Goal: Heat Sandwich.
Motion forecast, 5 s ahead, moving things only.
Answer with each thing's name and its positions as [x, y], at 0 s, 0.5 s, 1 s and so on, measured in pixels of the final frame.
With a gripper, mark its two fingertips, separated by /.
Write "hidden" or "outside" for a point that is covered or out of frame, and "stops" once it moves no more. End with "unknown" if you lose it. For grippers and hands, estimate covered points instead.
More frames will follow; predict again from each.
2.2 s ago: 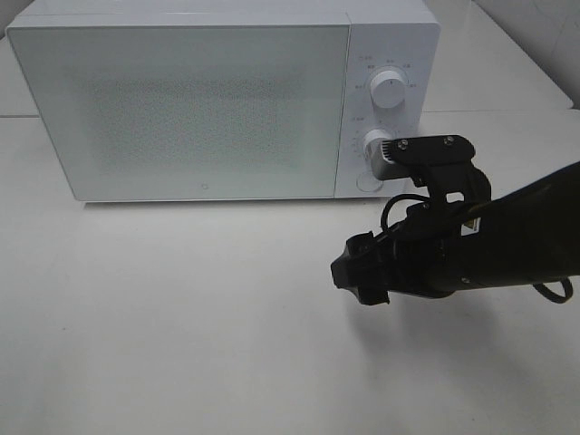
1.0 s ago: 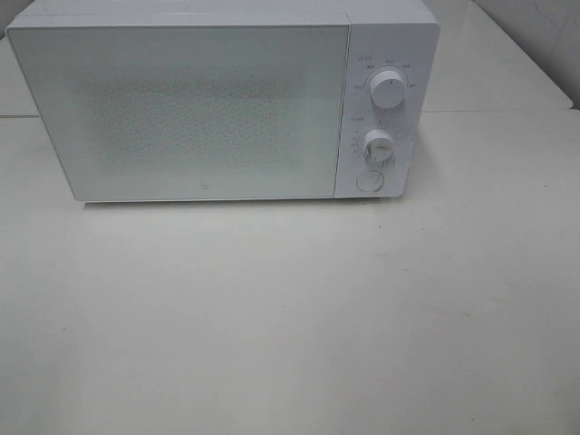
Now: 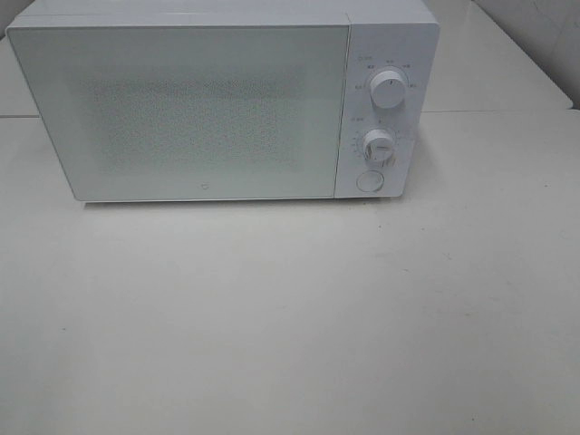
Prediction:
black robot gripper: outside outside outside outside [556, 109]/[560, 87] [532, 115]/[536, 90] [511, 162]/[516, 124] [476, 192]/[485, 150] [432, 210]/[445, 172] [388, 228]/[406, 193] [391, 221]/[398, 190]

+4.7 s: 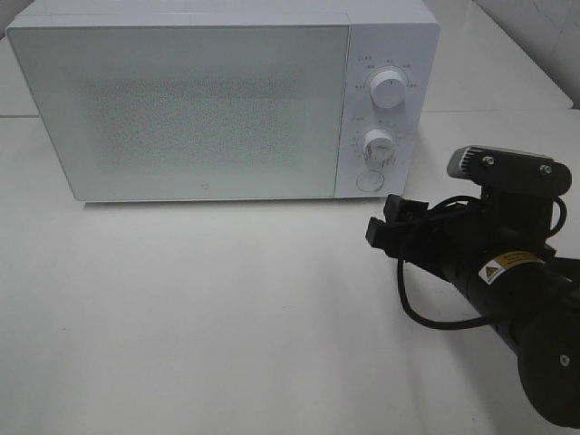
white microwave door: [188, 112] [188, 112] [188, 112] [188, 112] [188, 112] [188, 112] [188, 112] [188, 112] [188, 117] [188, 130] [136, 188]
black robot gripper: [370, 236]/[390, 201] [405, 232]/[407, 186] [419, 234]/[415, 200] [408, 221]/[404, 205] [390, 209]/[386, 195] [372, 198]/[368, 185] [370, 189]/[368, 179] [368, 186]/[367, 178] stops

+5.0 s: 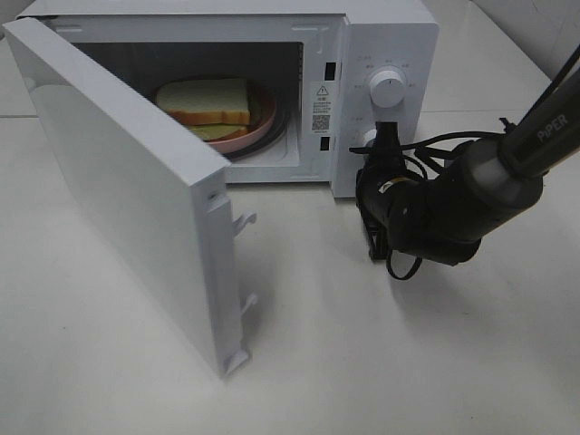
white microwave door: [136, 188] [94, 213] [85, 219] stops
black robot gripper: [367, 184]/[366, 176] [367, 183]/[366, 175] [366, 181]/[365, 172] [363, 192]/[360, 183] [359, 214]/[362, 202] [353, 249]/[346, 224] [361, 290]/[327, 247] [387, 330]/[381, 292] [402, 320]/[398, 298] [414, 315]/[422, 290] [399, 287]/[409, 262]

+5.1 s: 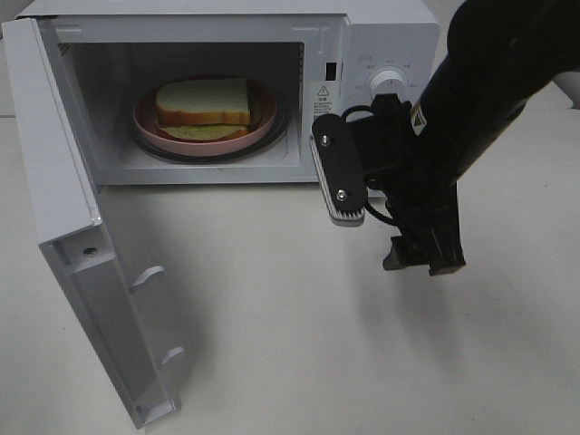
black robot gripper: [387, 266]/[397, 241] [336, 219]/[343, 194] [296, 198]/[301, 172] [261, 181]/[264, 154] [239, 173]/[242, 146] [227, 170]/[230, 143] [219, 167]/[222, 140] [216, 162]/[217, 139] [216, 155]/[217, 143] [218, 153]/[219, 143] [224, 158]/[225, 149]

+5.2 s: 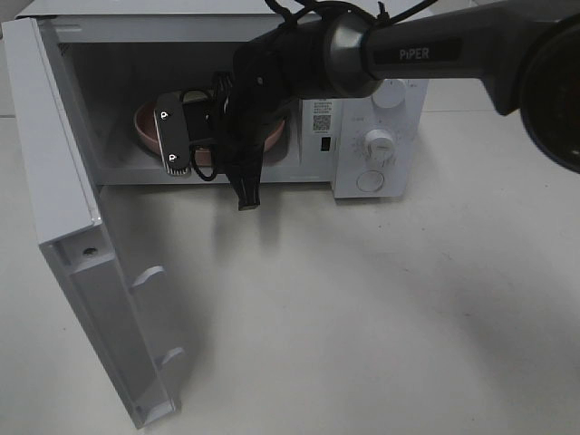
pink plate with sandwich: [210, 125] [217, 140] [221, 148] [238, 159] [265, 175] [304, 188] [354, 206] [419, 212] [478, 195] [546, 192] [578, 181]
black robot gripper: [228, 161]/[229, 152] [246, 176]/[248, 166] [262, 186]/[263, 175] [289, 201]/[291, 190] [327, 224]/[327, 212] [367, 247]/[365, 233] [416, 287]/[407, 268] [477, 306]/[466, 283] [517, 291]/[510, 266] [576, 283]/[575, 261] outside

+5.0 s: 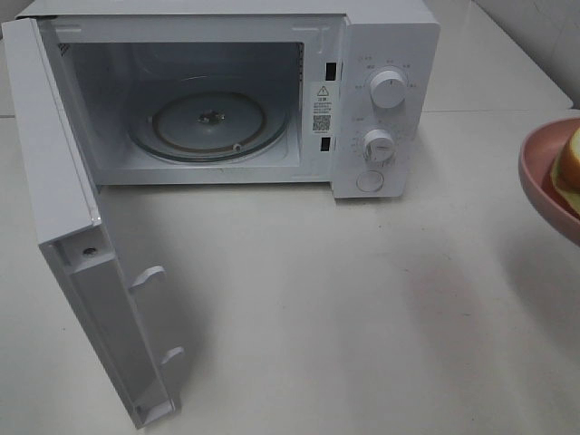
pink plate with sandwich: [578, 181] [576, 186] [575, 195] hidden hidden hidden hidden hidden hidden hidden [578, 295]
black robot gripper: outside outside [576, 230]/[576, 216] [574, 220]/[574, 207] [574, 224]/[574, 211] [575, 238]/[575, 225] [576, 252]/[576, 239] [573, 277]/[573, 266] [571, 279]/[571, 268] [560, 284]/[548, 258] [550, 288]/[524, 247]

